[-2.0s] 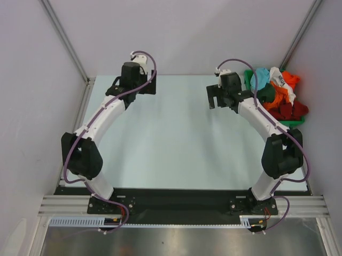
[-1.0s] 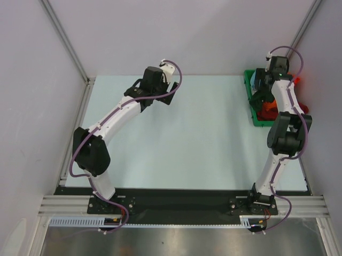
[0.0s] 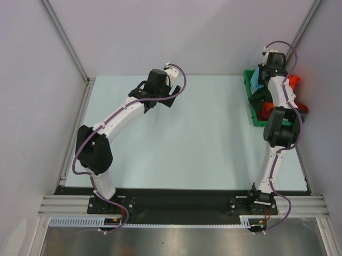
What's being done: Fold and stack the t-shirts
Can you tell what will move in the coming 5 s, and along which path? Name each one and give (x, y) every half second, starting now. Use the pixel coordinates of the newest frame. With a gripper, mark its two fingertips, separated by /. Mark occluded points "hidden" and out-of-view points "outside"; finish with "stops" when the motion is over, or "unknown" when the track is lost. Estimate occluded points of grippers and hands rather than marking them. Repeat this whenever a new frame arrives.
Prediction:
teal t-shirt: (260, 77) (251, 62) (192, 85) (193, 99) (201, 105) (200, 106) (197, 113) (194, 120) (190, 131) (185, 139) (184, 140)
robot's left gripper: (155, 89)/(171, 98) (144, 87)/(160, 94) (130, 91)/(147, 96) (151, 110)/(164, 119) (184, 130)/(191, 142) (189, 137)/(193, 145) (182, 132)/(182, 132) (146, 107)/(146, 107) (132, 111)/(132, 111) (132, 97)/(139, 101) (137, 114)/(149, 123)
robot's right gripper: (262, 81)/(262, 81) (251, 31)/(251, 31) (226, 16)/(226, 16) (221, 69)/(221, 69) (236, 68)/(236, 68) (240, 70)/(240, 70) (241, 75)/(241, 75) (252, 73)/(252, 73) (256, 101)/(256, 101) (229, 96)/(239, 94) (224, 134)/(228, 129)

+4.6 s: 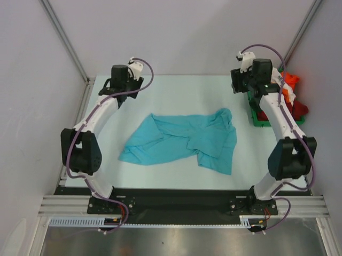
robot's left gripper: (126, 85)/(137, 91) (137, 115)/(149, 123) (138, 114)/(150, 121) (137, 117)/(150, 124) (137, 116)/(150, 123) (137, 115)/(150, 122) (143, 119)/(154, 128) (155, 133)/(162, 140) (158, 136)/(158, 136) (144, 121)/(144, 121) (119, 120)/(126, 123)
robot's right gripper: (232, 86)/(243, 82) (225, 144)/(227, 138) (218, 158)/(218, 146) (217, 160)/(217, 152) (216, 160)/(216, 153) (217, 153)/(217, 153) (213, 130)/(214, 128) (216, 144)/(218, 138) (218, 149)/(220, 143) stops

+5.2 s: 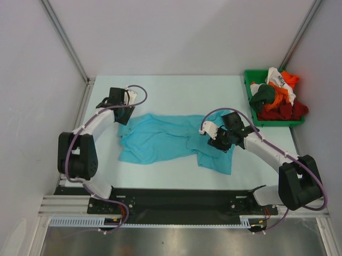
robot's left gripper: (117, 117)/(125, 121) (119, 132)/(125, 135) (119, 137)/(125, 138) (117, 136)/(123, 136) (117, 133)/(123, 134) (120, 133)/(120, 133) stops
robot's right gripper: (217, 148)/(219, 141) (215, 146)/(217, 139) (214, 145)/(216, 138) (213, 145)/(215, 137) (212, 145)/(214, 138) (212, 145)/(214, 138) (214, 154)/(215, 146) (207, 153)/(207, 145) (205, 154)/(205, 146) (205, 153)/(205, 146) (205, 147)/(205, 147)

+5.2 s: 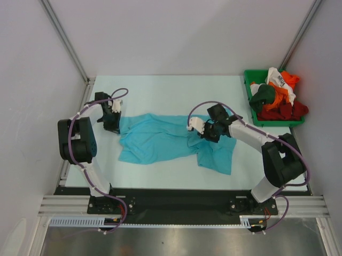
teal t-shirt: (179, 139) (179, 139) (179, 139) (179, 139) (179, 139) (179, 139) (179, 139) (179, 139) (180, 138) (182, 136) (184, 132)
robot's left gripper: (119, 133)/(119, 133) (120, 128)/(120, 128) (120, 129)/(120, 129) (119, 132)/(119, 132) (120, 132)/(120, 132) (121, 133)/(121, 133) (121, 133)/(121, 133) (121, 133)/(121, 133) (121, 126)/(121, 126) (125, 111)/(125, 111) (124, 101)/(124, 101)
robot's right gripper: (207, 139)/(207, 139) (210, 132)/(212, 127) (222, 144)/(224, 136) (219, 161)/(219, 153) (216, 153)/(217, 146) (213, 149)/(214, 142) (211, 148)/(211, 146) (210, 145)/(210, 145) (218, 115)/(218, 115) (230, 96)/(230, 96) (245, 82)/(245, 82)

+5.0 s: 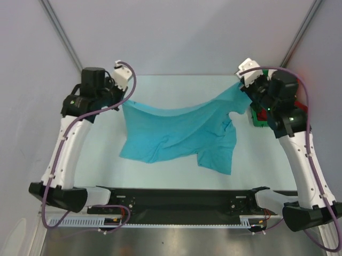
teal t-shirt: (184, 131) (193, 113) (194, 131) (188, 152) (181, 146) (178, 136) (179, 129) stops
robot's left gripper: (122, 98)/(122, 98) (82, 82)/(82, 82) (68, 79)/(68, 79) (120, 119)/(120, 119) (123, 104)/(123, 104) (124, 92)/(124, 92) (124, 92)/(124, 92) (126, 90)/(126, 90) (128, 84)/(128, 84) (127, 84)/(127, 84) (126, 87)/(126, 87)
robot's right gripper: (247, 79)/(247, 79) (293, 71)/(293, 71) (303, 74)/(303, 74) (233, 96)/(233, 96) (219, 95)/(219, 95) (217, 84)/(217, 84) (219, 78)/(219, 78) (215, 83)/(215, 83) (218, 78)/(218, 78) (216, 79)/(216, 79) (220, 81)/(220, 81)

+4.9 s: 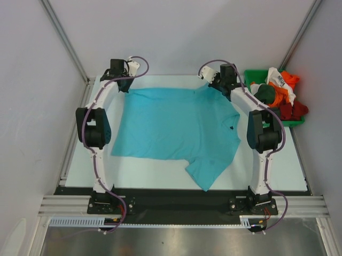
teal t-shirt: (178, 129) (178, 130) (178, 134) (178, 138) (178, 139) (178, 139) (179, 139) (180, 138) (181, 135) (180, 132) (179, 129)
robot's left gripper: (126, 88)/(126, 88) (125, 90)/(125, 90) (124, 97)/(124, 97) (124, 110)/(124, 110) (122, 115)/(127, 118) (126, 100)/(130, 102) (127, 106)/(132, 108) (125, 105)/(130, 107) (125, 102)/(130, 104) (129, 104)/(129, 104) (126, 101)/(126, 101)
robot's right gripper: (220, 82)/(220, 82) (221, 88)/(221, 88) (222, 102)/(222, 102) (223, 120)/(223, 120) (221, 134)/(225, 127) (225, 114)/(230, 109) (225, 114)/(230, 110) (227, 109)/(231, 105) (226, 105)/(231, 101) (226, 105)/(230, 101) (222, 99)/(226, 95)

